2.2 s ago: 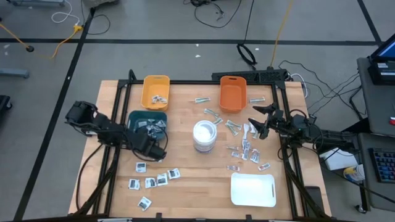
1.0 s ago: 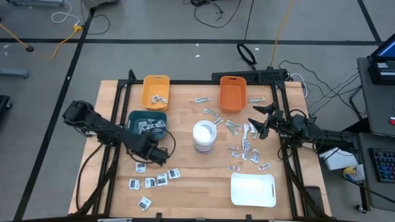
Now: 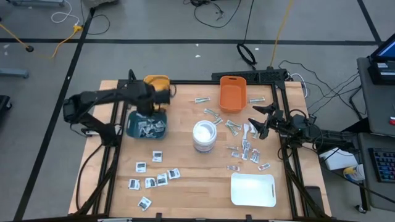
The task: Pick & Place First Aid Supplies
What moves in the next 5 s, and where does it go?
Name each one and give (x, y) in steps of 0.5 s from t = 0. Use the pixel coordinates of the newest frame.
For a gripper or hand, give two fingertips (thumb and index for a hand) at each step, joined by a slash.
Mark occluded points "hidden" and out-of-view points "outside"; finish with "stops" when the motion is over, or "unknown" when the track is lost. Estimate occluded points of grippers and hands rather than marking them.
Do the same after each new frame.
small white wipe packet: (140, 115) (148, 98) (154, 95) (157, 97) stops
robot's left gripper: (146, 114)/(146, 114) (151, 98)/(151, 98) (158, 95)/(158, 95) (155, 94)/(163, 97) (155, 98)/(166, 101) (156, 133)/(166, 137) (149, 153)/(159, 157) (151, 153)/(161, 157) (157, 156)/(161, 158) (157, 158)/(158, 158) (147, 151)/(148, 151)

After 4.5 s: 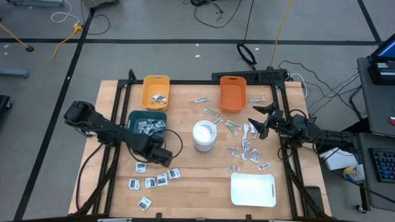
human hand: outside outside outside outside (106, 215)/(118, 189) (106, 215)/(120, 187) (100, 221)/(94, 210) outside outside outside outside
robot's left gripper: (157, 158)/(158, 158) (147, 151)/(148, 151) (149, 125)/(149, 125) (149, 94)/(149, 94) (155, 91)/(155, 91) (156, 93)/(161, 94) (155, 93)/(161, 99) (159, 111)/(161, 122) (163, 143)/(163, 156) (169, 161)/(169, 173) (174, 163)/(175, 175)

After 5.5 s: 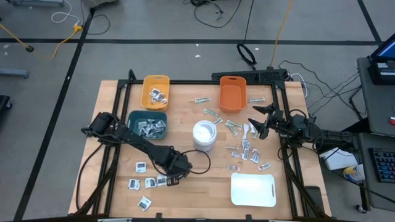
small white wipe packet: hidden (164, 173) (158, 139) (152, 106) (156, 97) (160, 94) hidden hidden (160, 94) stops
human hand: outside outside outside outside (114, 215)/(130, 192) (115, 214)/(131, 182) outside outside outside outside outside
robot's left gripper: (174, 167)/(175, 170) (170, 163)/(170, 163) (161, 133)/(161, 134) (151, 106)/(151, 106) (156, 96)/(156, 96) (160, 90)/(162, 92) (157, 90)/(167, 94) (157, 109)/(168, 112) (155, 134)/(166, 138) (156, 156)/(167, 162) (157, 173)/(164, 182)

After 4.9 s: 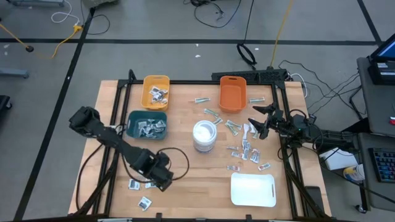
small white wipe packet: hidden hidden hidden (162, 173) (163, 155) hidden (156, 97) stops
human hand: outside outside outside outside outside outside (105, 219)/(109, 202) (107, 218)/(114, 196) (108, 217)/(114, 195) (104, 218)/(107, 201) outside
robot's left gripper: (155, 172)/(163, 180) (160, 175)/(166, 184) (161, 177)/(163, 181) (163, 172)/(164, 173) (162, 156)/(162, 156) (162, 119)/(162, 119) (150, 97)/(151, 97) (154, 96)/(154, 96) (154, 92)/(159, 95) (148, 95)/(160, 98) (149, 108)/(162, 111)

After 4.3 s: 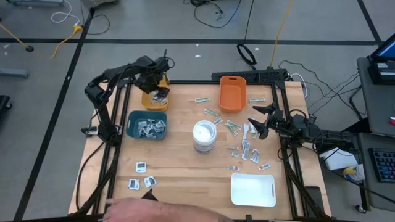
small white wipe packet: (141, 167) (141, 167) (141, 167) (141, 167) (141, 167) (141, 167) (141, 167) (141, 161) (143, 150) (144, 140) (148, 115)
robot's left gripper: (149, 95)/(159, 99) (150, 98)/(162, 102) (148, 125)/(161, 129) (138, 148)/(151, 154) (135, 160)/(148, 165) (141, 167)/(148, 169) (143, 168)/(146, 170) (145, 168)/(145, 168) (141, 161)/(141, 161) (145, 142)/(145, 142) (149, 114)/(149, 114)

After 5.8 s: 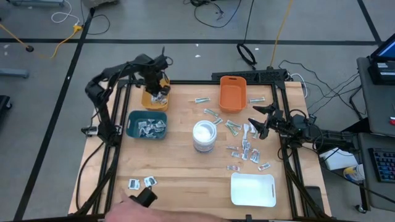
small white wipe packet: (150, 181) (150, 181) (150, 181) (150, 181) (150, 181) hidden hidden hidden hidden hidden (149, 146)
human hand: (107, 216)/(122, 191) (108, 219)/(111, 203) (109, 221)/(103, 212) outside outside outside outside outside outside outside outside
robot's left gripper: (156, 97)/(156, 97) (154, 98)/(157, 99) (149, 93)/(160, 97) (147, 123)/(157, 128) (138, 151)/(149, 157) (135, 174)/(147, 177) (144, 179)/(154, 182) (147, 182)/(152, 183) (148, 182)/(148, 182) (142, 167)/(142, 167) (147, 140)/(147, 140)

